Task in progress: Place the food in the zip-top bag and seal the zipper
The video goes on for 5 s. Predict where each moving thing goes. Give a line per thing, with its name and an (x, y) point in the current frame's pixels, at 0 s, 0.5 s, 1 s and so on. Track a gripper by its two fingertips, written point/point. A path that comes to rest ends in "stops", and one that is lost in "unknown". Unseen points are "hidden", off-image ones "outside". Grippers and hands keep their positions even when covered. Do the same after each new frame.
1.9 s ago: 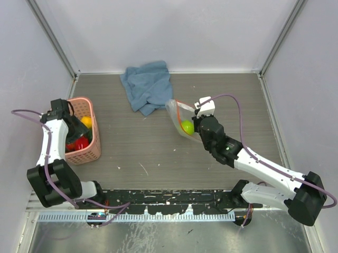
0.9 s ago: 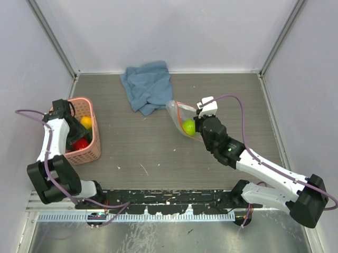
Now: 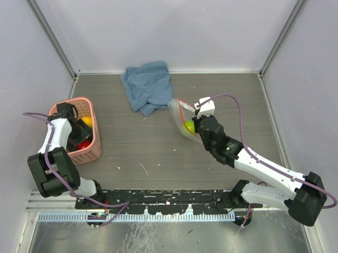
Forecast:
clear zip-top bag with orange zipper: (185, 120) (185, 120) (185, 120) (184, 119) (183, 119) (182, 120) (181, 122) (180, 123) (179, 125) stops
green round fruit: (189, 128) (189, 128) (189, 128) (189, 128) hidden hidden hidden hidden (184, 137) (185, 138) (186, 139)
red-yellow mango: (82, 142) (83, 142) (81, 137) (84, 125) (109, 120) (134, 115) (143, 112) (152, 109) (162, 107) (164, 111) (164, 116)
robot's left gripper: (79, 151)/(92, 140) (81, 150)/(91, 142) (77, 142)/(86, 133) (80, 127)/(90, 119) (103, 119)/(113, 113) (134, 122)/(143, 118) (156, 124)/(164, 120) (164, 119)/(172, 116) (165, 117)/(173, 114) (163, 120)/(173, 117) (162, 124)/(173, 122)
robot's right gripper: (198, 114)/(198, 114) (198, 114)/(198, 114) (197, 115)/(197, 115) (198, 113)/(198, 112) (206, 109)/(206, 109) (193, 116)/(193, 116) (184, 117)/(184, 117) (178, 119)/(178, 119) (177, 119)/(177, 119) stops

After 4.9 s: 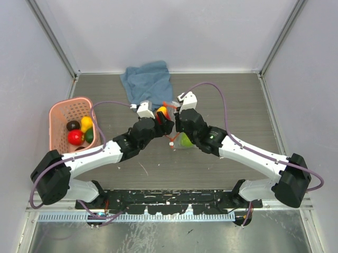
green round fruit: (186, 140) (185, 138) (185, 139) (186, 140) (185, 139) (183, 138) (182, 137) (182, 138) (182, 137) (181, 135) (181, 134)
red-yellow mango: (164, 116) (163, 111) (163, 119) (164, 124) (160, 123) (153, 123) (155, 122) (157, 125) (158, 125) (156, 127) (150, 129)
robot's left gripper: (162, 124)/(173, 122) (162, 120)/(172, 116) (165, 121)/(174, 115) (161, 126)/(173, 122) (156, 128)/(168, 126) (150, 122)/(161, 118) (156, 119)/(165, 115) (156, 123)/(165, 119) (157, 124)/(166, 120) (158, 123)/(169, 119) (143, 128)/(155, 125)

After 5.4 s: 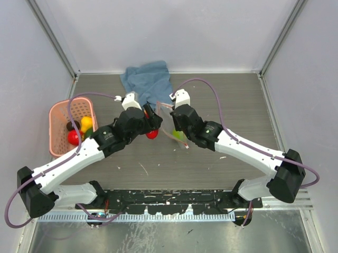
red-yellow mango: (151, 125) (160, 116) (162, 122) (164, 125) (167, 126) (170, 127) (172, 128) (170, 127) (169, 122) (173, 121) (174, 123)
robot's left gripper: (150, 122)/(161, 119) (160, 114)/(169, 109) (160, 118)/(169, 114) (160, 122)/(171, 119) (157, 123)/(172, 120) (153, 120)/(169, 117) (147, 126)/(160, 123) (157, 128)/(158, 128) (163, 110)/(163, 110) (166, 116)/(166, 117) (169, 118)/(169, 118)
robot's right gripper: (177, 117)/(177, 117) (173, 120)/(173, 120) (173, 118)/(173, 118) (171, 118)/(171, 118) (172, 119)/(172, 119) (173, 119)/(173, 119) (172, 120)/(172, 120) (174, 120)/(174, 120) (185, 112)/(185, 112) (182, 111)/(186, 109) (176, 111)/(181, 108)

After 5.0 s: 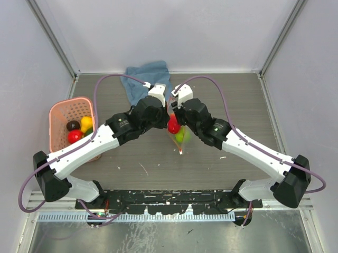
clear zip-top bag with orange zipper: (180, 125) (183, 119) (183, 122) (185, 122) (186, 121) (189, 122) stops
green round fruit: (183, 135) (189, 128) (186, 132) (187, 132) (189, 131) (193, 131) stops
red-yellow mango: (174, 123) (179, 118) (178, 121) (179, 122) (182, 121) (186, 121) stops
dark green avocado: (89, 135) (89, 135) (89, 135) (89, 135) hidden (89, 135) (89, 135) (89, 135) (86, 138) (82, 142) (82, 142)
dark brown fruit: hidden hidden hidden hidden hidden (80, 150) (80, 150) (80, 150) (77, 151) (72, 154) (71, 154)
robot's left gripper: (169, 118)/(169, 118) (169, 117)/(169, 117) (171, 117)/(174, 118) (162, 115)/(177, 118) (125, 114)/(145, 112) (85, 123)/(104, 114) (67, 137)/(83, 124) (69, 143)/(85, 132) (67, 143)/(83, 132) (71, 145)/(85, 134) (67, 139)/(81, 128)
robot's right gripper: (176, 111)/(181, 108) (190, 99)/(190, 99) (191, 104)/(191, 104) (190, 104)/(191, 104) (193, 103)/(193, 102) (196, 103)/(196, 103) stops

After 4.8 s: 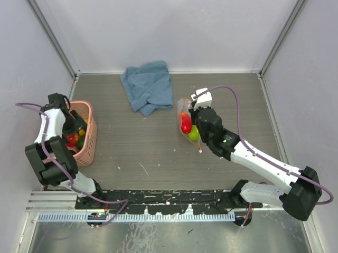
clear zip-top bag with orange zipper: (190, 123) (189, 123) (189, 124) (189, 124) (189, 124) (189, 124) (188, 124) (188, 124) (186, 124) (183, 124) (183, 125)
red-yellow mango: (186, 123) (186, 123) (185, 124) (185, 124) (185, 124) (185, 124) (185, 124) (184, 124) (183, 124) (179, 125) (177, 127)
red apple: (71, 139) (71, 139) (73, 138) (73, 136) (74, 134) (75, 129) (76, 121) (81, 112) (115, 106) (148, 111) (161, 118)
robot's left gripper: (71, 142)/(85, 132) (64, 142)/(80, 131) (65, 143)/(81, 134) (67, 141)/(84, 133) (68, 139)/(84, 132) (69, 134)/(83, 128) (66, 125)/(80, 116) (74, 115)/(87, 106) (110, 111)/(121, 106) (144, 114)/(153, 114) (157, 121)/(166, 122)
robot's right gripper: (195, 106)/(195, 106) (194, 106)/(194, 106) (194, 106)/(194, 106) (193, 107)/(194, 107) (193, 107)/(193, 107) (193, 107)/(193, 107) (192, 108)/(193, 108) (191, 107)/(191, 107) (188, 107)/(189, 107) (181, 108)/(182, 108) (175, 111)/(175, 111)

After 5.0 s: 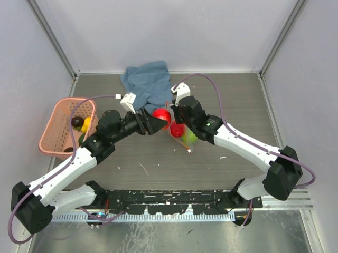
clear zip-top bag with orange zipper: (183, 125) (182, 125) (181, 127) (181, 126) (180, 124) (180, 127) (180, 128) (180, 129) (178, 123) (174, 128) (173, 126)
green round fruit: (190, 136) (190, 135) (190, 134) (188, 134) (187, 134) (188, 134) (189, 135) (190, 135) (182, 133) (172, 136) (170, 135)
red-yellow mango: (177, 127) (178, 126) (178, 125) (178, 124) (178, 122) (178, 122) (177, 124) (177, 125) (174, 120) (172, 121) (170, 120)
red apple: (161, 119) (167, 121) (166, 126) (166, 118) (169, 118) (179, 138) (182, 139) (182, 140) (178, 137) (167, 139) (167, 137)
robot's left gripper: (157, 121)/(166, 122) (166, 124)/(176, 127) (161, 128)/(174, 131) (160, 121)/(174, 123) (160, 121)/(176, 121) (159, 122)/(177, 123) (149, 130)/(167, 128) (159, 135)/(167, 134) (167, 120)/(167, 120) (167, 122)/(167, 122) (163, 120)/(163, 120)
robot's right gripper: (175, 111)/(175, 111) (180, 111)/(180, 111) (177, 112)/(177, 112) (174, 113)/(174, 113) (173, 113)/(173, 113) (175, 113)/(175, 113) (175, 114)/(175, 113) (176, 115)/(176, 115) (186, 110)/(187, 110) (182, 111)/(187, 109) (188, 106)/(189, 106)

